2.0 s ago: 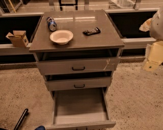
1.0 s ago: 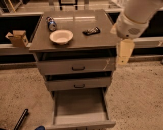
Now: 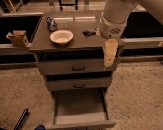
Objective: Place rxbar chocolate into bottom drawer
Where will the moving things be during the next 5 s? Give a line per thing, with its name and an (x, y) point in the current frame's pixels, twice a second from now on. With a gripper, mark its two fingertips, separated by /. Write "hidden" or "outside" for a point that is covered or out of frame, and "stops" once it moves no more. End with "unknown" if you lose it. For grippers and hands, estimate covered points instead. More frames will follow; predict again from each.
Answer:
robot gripper with yellow fingers: (108, 66)/(97, 34) (99, 55)/(89, 29) (93, 41)/(88, 24) (94, 36)/(90, 21) (93, 35)/(89, 21) (98, 35)/(95, 20) (100, 38)/(97, 22) (97, 39)/(94, 24) (93, 41)/(91, 25) (91, 42)/(90, 26) (90, 42)/(89, 27)

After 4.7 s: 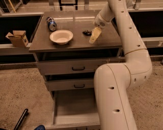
robot gripper with yellow fingers: (91, 43)/(90, 27) (90, 42)/(89, 27) (88, 41)/(88, 26) (87, 41)/(87, 26) (87, 41)/(88, 27) (85, 41)/(86, 27) (83, 40)/(85, 26) (83, 38)/(85, 25) (84, 37)/(87, 25) (86, 37)/(89, 26) (86, 37)/(89, 27)

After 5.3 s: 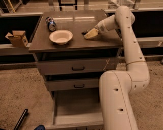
black rxbar chocolate bar: (90, 31) (89, 32) (88, 31) (86, 31) (85, 32) (85, 30) (86, 29) (85, 29) (84, 28) (84, 26) (83, 25)
robot gripper with yellow fingers: (85, 37)/(88, 28) (86, 36)/(88, 30) (85, 34)/(86, 29) (84, 33)/(85, 29) (84, 35)/(84, 29) (84, 34)/(86, 27) (85, 33)/(88, 25) (84, 33)/(88, 24) (82, 32)/(86, 21) (83, 32)/(84, 17) (83, 32)/(82, 16)

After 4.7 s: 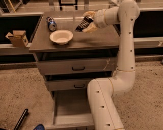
black rxbar chocolate bar: (84, 24) (83, 26) (82, 28) (81, 31) (83, 37) (83, 37) (84, 38) (84, 40) (82, 47) (80, 54) (79, 62)
robot gripper with yellow fingers: (83, 31)/(84, 15) (83, 33)/(82, 17) (84, 34)/(79, 18) (86, 36)/(76, 23) (89, 40)/(75, 32) (90, 40)/(76, 34) (91, 40)/(76, 35) (91, 42)/(75, 39) (89, 48)/(73, 47) (88, 55)/(71, 55) (86, 62)/(70, 64)

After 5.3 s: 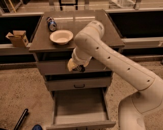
black rxbar chocolate bar: (78, 68) (85, 87) (92, 102) (90, 100) (86, 99) (82, 97) (83, 97) (83, 104) (83, 108) stops
robot gripper with yellow fingers: (84, 67)/(69, 70) (91, 85)/(78, 89) (97, 100)/(85, 105) (94, 99)/(83, 103) (89, 97)/(79, 100) (86, 96)/(77, 98) (87, 96)/(77, 98) (87, 103)/(77, 104) (87, 107)/(78, 108) stops

